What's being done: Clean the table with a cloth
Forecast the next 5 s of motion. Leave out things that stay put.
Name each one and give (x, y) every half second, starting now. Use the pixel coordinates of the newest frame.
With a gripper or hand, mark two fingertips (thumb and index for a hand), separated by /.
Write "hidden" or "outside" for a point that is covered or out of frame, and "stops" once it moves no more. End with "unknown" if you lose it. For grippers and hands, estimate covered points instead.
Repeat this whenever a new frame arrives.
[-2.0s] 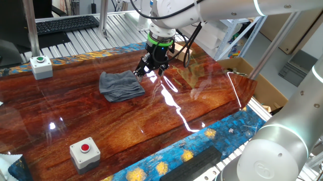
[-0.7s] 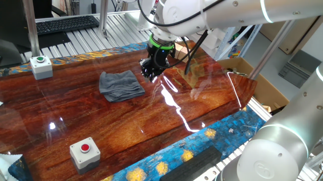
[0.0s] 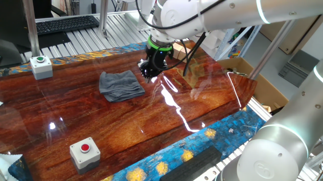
gripper: (146, 82)/(146, 82) (142, 83)/(142, 83) (138, 84)/(138, 84) (137, 83)/(137, 83) (134, 83)/(134, 83) stops

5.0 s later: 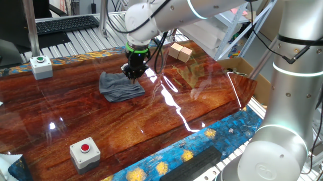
gripper: (131, 83)/(132, 83) (123, 83)/(132, 82) (115, 80)/(131, 78) (111, 78)/(128, 76) (111, 80)/(127, 78) (108, 83)/(127, 81) (110, 83)/(125, 82) (114, 82)/(122, 82) stops

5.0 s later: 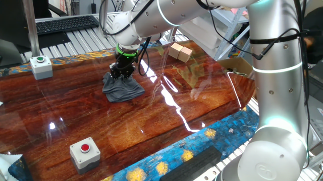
gray cloth: (122, 87) (122, 87) (132, 84) (139, 85) (139, 86) (139, 86) (136, 87) (129, 90) (123, 93) (119, 96) (114, 100)
gripper: (114, 82)/(122, 82) (114, 82)/(122, 82) (124, 77)/(128, 77) (134, 77)/(137, 77) (134, 78)/(137, 77) (133, 81)/(135, 80) (129, 81)/(132, 81) (124, 84)/(127, 83) (118, 87)/(121, 86) (111, 91)/(114, 90) (107, 94)/(110, 94)

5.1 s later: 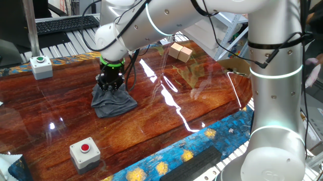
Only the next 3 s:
human hand: (311, 65)/(309, 70) (311, 86)/(312, 92) (305, 105)/(307, 111) (302, 114)/(303, 120) outside outside outside
gripper: (107, 94)/(110, 94) (107, 94)/(110, 94) (106, 94)/(109, 94) (102, 93)/(114, 93) (99, 88)/(121, 87) (109, 87)/(126, 84) (121, 86)/(136, 82)

